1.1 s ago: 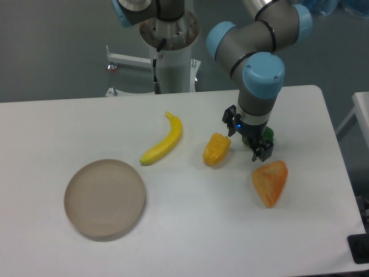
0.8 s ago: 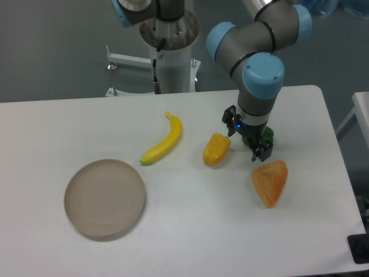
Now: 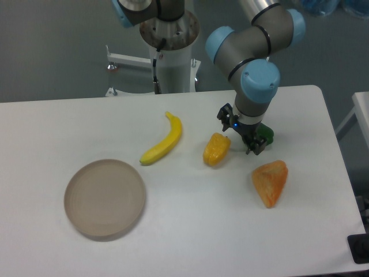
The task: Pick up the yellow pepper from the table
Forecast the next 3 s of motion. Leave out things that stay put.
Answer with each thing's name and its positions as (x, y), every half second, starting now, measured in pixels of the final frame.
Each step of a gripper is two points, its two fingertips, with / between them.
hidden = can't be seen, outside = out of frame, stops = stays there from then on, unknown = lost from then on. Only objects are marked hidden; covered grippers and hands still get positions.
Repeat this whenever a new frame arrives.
yellow pepper: (216, 149) (216, 149) (212, 149) (213, 150) (222, 150) (243, 156) (244, 156)
gripper: (249, 152)/(227, 130) (235, 156)/(211, 139) (225, 156)/(201, 141) (223, 156)/(205, 144) (221, 147)/(219, 146) (244, 157)/(242, 156) (245, 159)/(244, 157)

